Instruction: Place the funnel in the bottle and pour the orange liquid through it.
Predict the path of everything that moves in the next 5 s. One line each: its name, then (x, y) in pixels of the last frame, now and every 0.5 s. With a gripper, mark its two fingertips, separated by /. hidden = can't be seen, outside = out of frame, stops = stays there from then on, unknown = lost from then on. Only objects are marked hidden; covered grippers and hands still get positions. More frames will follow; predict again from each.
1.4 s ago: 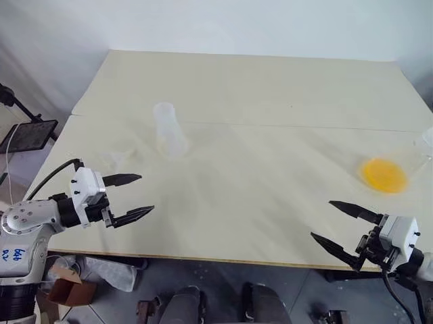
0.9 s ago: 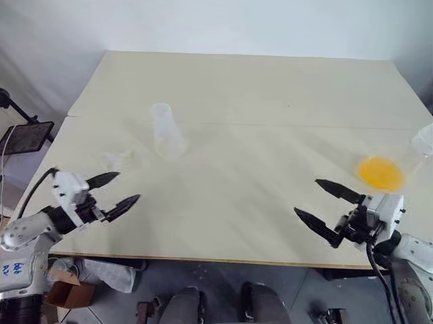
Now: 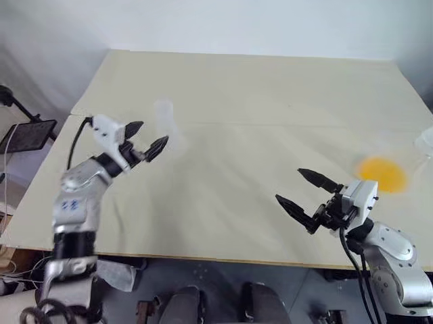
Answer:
frosted plastic conical flask: (170, 132) (189, 128) (209, 124) (247, 145) (261, 155) (260, 157) stops
left gripper: (143, 122)/(168, 136) (173, 112)/(192, 128) (202, 102)/(216, 119) (251, 120)/(260, 138) (267, 132)/(276, 150) (261, 130)/(270, 154) (190, 120)/(207, 146) (88, 118)/(121, 137) (143, 89)/(171, 119) (150, 111)/(167, 141) (72, 172)/(98, 188)
right gripper: (298, 169)/(275, 195) (308, 171)/(284, 195) (319, 172)/(292, 195) (351, 190)/(317, 209) (359, 188)/(319, 205) (348, 174)/(311, 193) (321, 161)/(293, 186) (289, 160)/(271, 190) (286, 163)/(271, 192) (290, 165)/(273, 193) (278, 169)/(264, 201)

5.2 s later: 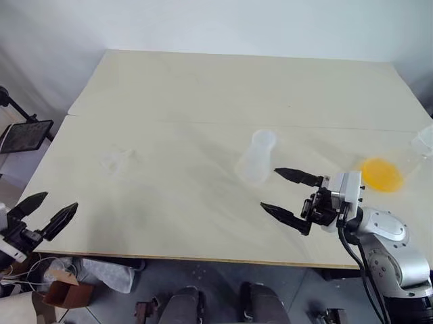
small clear funnel: (118, 159) (118, 159) (118, 159) (125, 151) (147, 137) (210, 124) (257, 122) (272, 129) (274, 134) (271, 134) (267, 133)
left gripper: (48, 192)/(78, 203) (77, 178)/(105, 187) (106, 164)/(132, 171) (123, 155)/(136, 159) (148, 142)/(150, 145) (208, 127)/(209, 131) (251, 122)/(252, 127) (265, 123)/(262, 135) (253, 113)/(245, 149) (191, 127)/(197, 156) (181, 140)/(190, 165)
right gripper: (274, 169)/(260, 202) (276, 165)/(261, 197) (278, 160)/(262, 191) (285, 164)/(266, 194) (296, 170)/(275, 199) (312, 178)/(286, 204) (324, 183)/(294, 207) (324, 182)/(294, 204) (347, 187)/(312, 205) (431, 208)/(390, 211) (432, 195)/(432, 198)

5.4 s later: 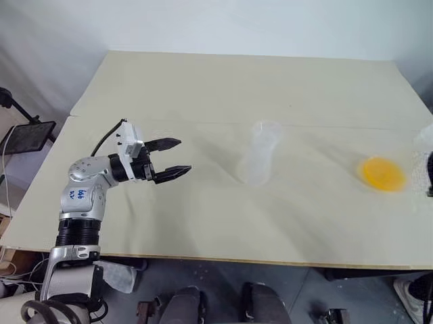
large clear juice bottle: (401, 161) (401, 161) (401, 161) (367, 144) (334, 128) (329, 113) (327, 102) (324, 94) (324, 88) (326, 85) (328, 83)
left gripper: (181, 142)/(191, 167) (182, 143)/(193, 169) (182, 143)/(194, 170) (183, 145)/(194, 172) (184, 146)/(195, 174) (186, 147)/(198, 175) (188, 147)/(200, 175) stops
right gripper: (432, 150)/(430, 153) (432, 137)/(411, 139) (432, 131)/(409, 131) (386, 118)/(363, 128) (340, 105)/(316, 125) (317, 95)/(301, 123) (302, 88)/(295, 119) (291, 85)/(289, 118) (284, 86)/(283, 121) (285, 85)/(284, 120) (287, 86)/(286, 120)

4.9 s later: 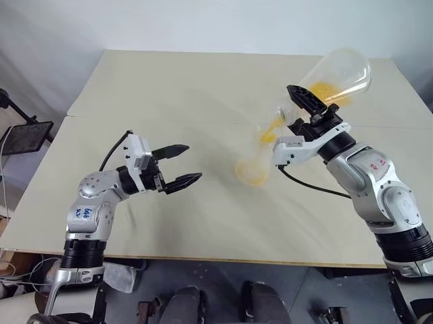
large clear juice bottle: (328, 84) (330, 82) (332, 81) (334, 80) (333, 79) (334, 77) (336, 73) (337, 72) (360, 102) (382, 133) (401, 159)
right gripper: (287, 86)/(286, 120) (287, 85)/(287, 120) (288, 86)/(288, 120) (289, 87)/(290, 120) (288, 87)/(290, 120) (288, 86)/(290, 119) (288, 82)/(290, 116) (289, 82)/(290, 116) (326, 99)/(337, 121) (364, 116)/(384, 126) (393, 131)/(424, 131)

